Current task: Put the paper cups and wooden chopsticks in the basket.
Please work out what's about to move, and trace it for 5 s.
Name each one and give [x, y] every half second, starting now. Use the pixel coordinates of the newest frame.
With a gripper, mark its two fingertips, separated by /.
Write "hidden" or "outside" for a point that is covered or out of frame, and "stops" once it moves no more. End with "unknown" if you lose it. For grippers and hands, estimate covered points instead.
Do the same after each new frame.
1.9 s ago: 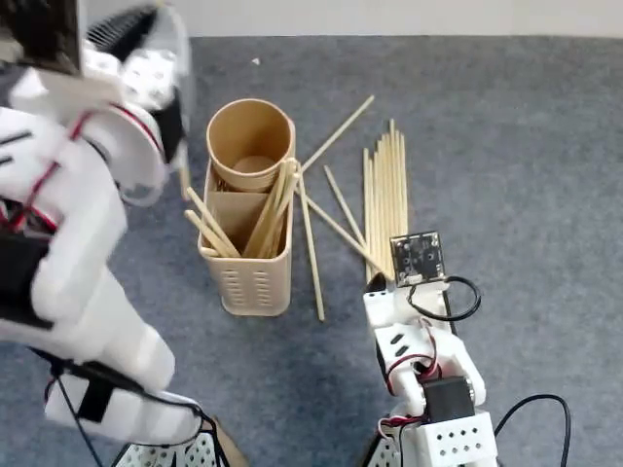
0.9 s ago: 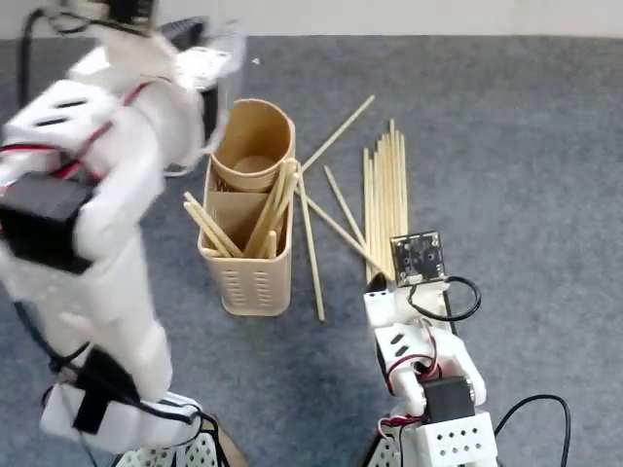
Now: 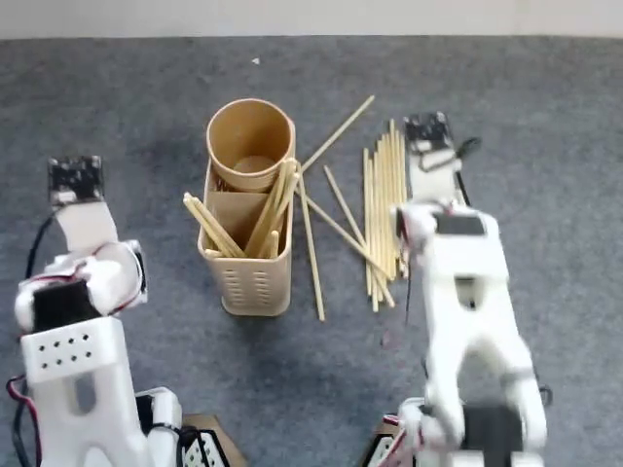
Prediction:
wooden chopstick: [404, 205] [407, 205] [392, 154] [377, 102] [319, 157] [262, 212] [228, 245] stops
wooden chopstick: [399, 203] [399, 203] hidden hidden hidden hidden [399, 203] [399, 203] [410, 199] stops
right gripper: [407, 212]/[430, 210] [401, 216]/[417, 214] [386, 166]/[399, 164] [372, 117]/[382, 115] [372, 128]/[390, 122] [372, 139]/[399, 130] [378, 175]/[407, 166] [393, 224]/[417, 220] [403, 224]/[419, 221] [407, 220]/[428, 217] [405, 211]/[421, 209]

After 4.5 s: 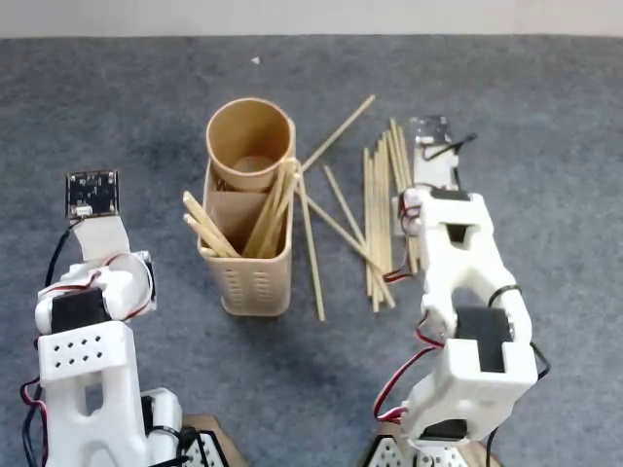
wooden chopstick: [404, 193] [405, 191] [410, 163] [354, 102] [274, 102] [242, 122] [240, 213] [234, 239] stops
wooden chopstick: [411, 198] [411, 198] [415, 170] [360, 105] [280, 105] [247, 125] [234, 238] [232, 262] stops
right gripper: [407, 220]/[428, 217] [405, 211]/[421, 209] [406, 187]/[419, 185] [349, 123]/[364, 120] [267, 139]/[285, 137] [240, 164]/[259, 159] [261, 169]/[290, 155] [352, 189]/[380, 181] [393, 212]/[417, 208] [384, 227]/[404, 221] [381, 233]/[400, 228]

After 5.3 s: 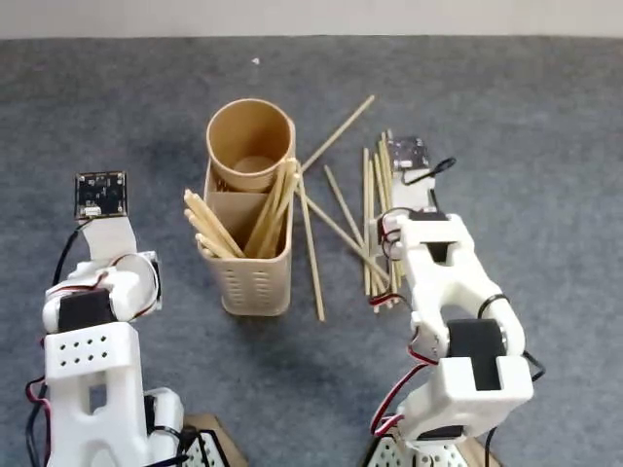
wooden chopstick: [397, 202] [400, 202] [401, 202] [405, 202] [399, 162] [338, 102] [246, 110] [216, 158] [223, 219] [224, 232] [224, 232]
wooden chopstick: [392, 205] [395, 205] [397, 205] [402, 205] [396, 164] [337, 106] [249, 115] [218, 168] [225, 236] [228, 247] [228, 247]
wooden chopstick: [389, 220] [395, 220] [396, 219] [403, 216] [399, 184] [348, 155] [302, 191] [309, 212] stops
right gripper: [388, 236]/[407, 233] [393, 232]/[409, 229] [395, 232]/[411, 229] [401, 229]/[415, 226] [395, 184]/[406, 183] [333, 129]/[346, 127] [248, 149]/[262, 146] [226, 184]/[247, 175] [280, 192]/[312, 178] [370, 202]/[397, 196] [369, 249]/[392, 242]

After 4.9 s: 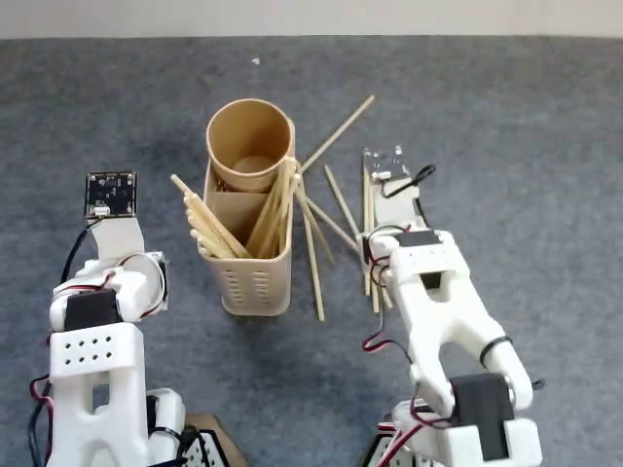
wooden chopstick: hidden [381, 230] [376, 231] [369, 208] [377, 149] [355, 102] [246, 108] [222, 164] [232, 235] stops
wooden chopstick: [367, 221] [368, 221] [367, 221] [367, 199] [377, 141] [355, 96] [244, 104] [220, 166] [228, 245] stops
wooden chopstick: [373, 235] [373, 235] [371, 235] [369, 234] [372, 229] [364, 238] [336, 276] stops
wooden chopstick: [359, 236] [352, 239] [350, 240] [346, 241] [346, 241] [346, 241] hidden hidden hidden [346, 241] [346, 241]
wooden chopstick: [338, 229] [332, 237] [329, 240] [326, 243] [326, 243] [326, 243] hidden hidden hidden [326, 243] [326, 243]
right gripper: [370, 247]/[394, 239] [370, 249]/[388, 244] [368, 246]/[380, 242] [361, 223]/[373, 220] [369, 161]/[382, 159] [346, 111]/[361, 110] [242, 127]/[259, 126] [230, 151]/[251, 141] [296, 167]/[323, 154] [352, 241]/[376, 233] [323, 256]/[342, 247]

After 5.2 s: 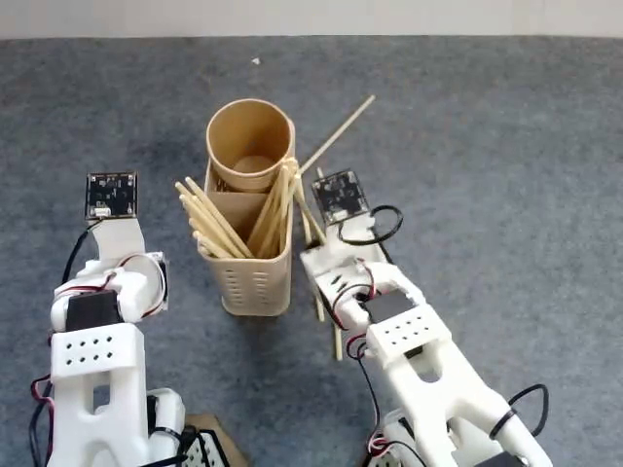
wooden chopstick: [308, 212] [362, 178] [362, 197] [376, 211] hidden hidden [401, 194] stops
wooden chopstick: [346, 241] [346, 241] [346, 241] [345, 242] hidden hidden [461, 173] stops
wooden chopstick: [326, 243] [326, 243] [326, 243] [326, 243] [361, 179] [346, 131] [261, 115] [204, 136] [182, 189] [192, 274] [202, 330]
wooden chopstick: [311, 243] [311, 243] [311, 243] [311, 243] [323, 244] [330, 244] [330, 244] hidden hidden hidden [330, 244]
wooden chopstick: [327, 144] [327, 144] [327, 144] [327, 144] [347, 140] [358, 138] stops
right gripper: [315, 243]/[332, 234] [383, 193]/[407, 191] [338, 255]/[360, 246] [343, 274]/[354, 269] [366, 215]/[376, 211] [344, 163]/[354, 161] [264, 153]/[274, 150] [227, 173]/[240, 166] [228, 171]/[252, 157] [341, 171]/[367, 163] [423, 174]/[449, 172]

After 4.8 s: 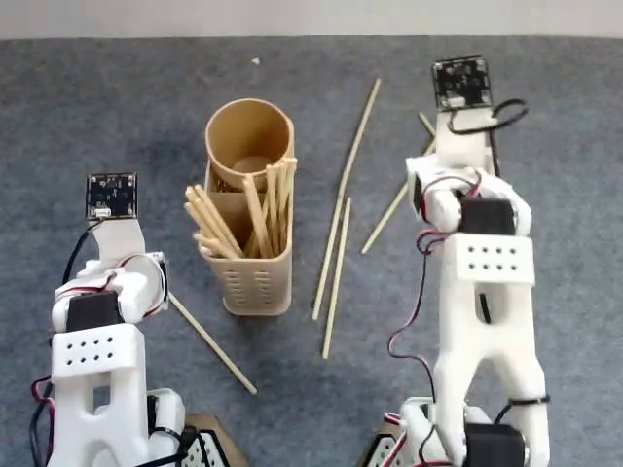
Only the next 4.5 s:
wooden chopstick: [401, 194] [401, 194] [400, 192] [399, 190] [398, 189] [398, 189] [389, 193] [376, 196] [377, 193] [378, 190]
wooden chopstick: [461, 173] hidden hidden hidden [461, 173] [451, 179] [415, 189] [381, 193] [382, 191] [383, 188]
right gripper: [425, 171]/[452, 168] [419, 179]/[446, 178] [431, 180]/[456, 179] [443, 182]/[467, 180] [456, 183]/[477, 181] [447, 196]/[465, 193] [408, 200]/[424, 198] [373, 202]/[388, 200] stops

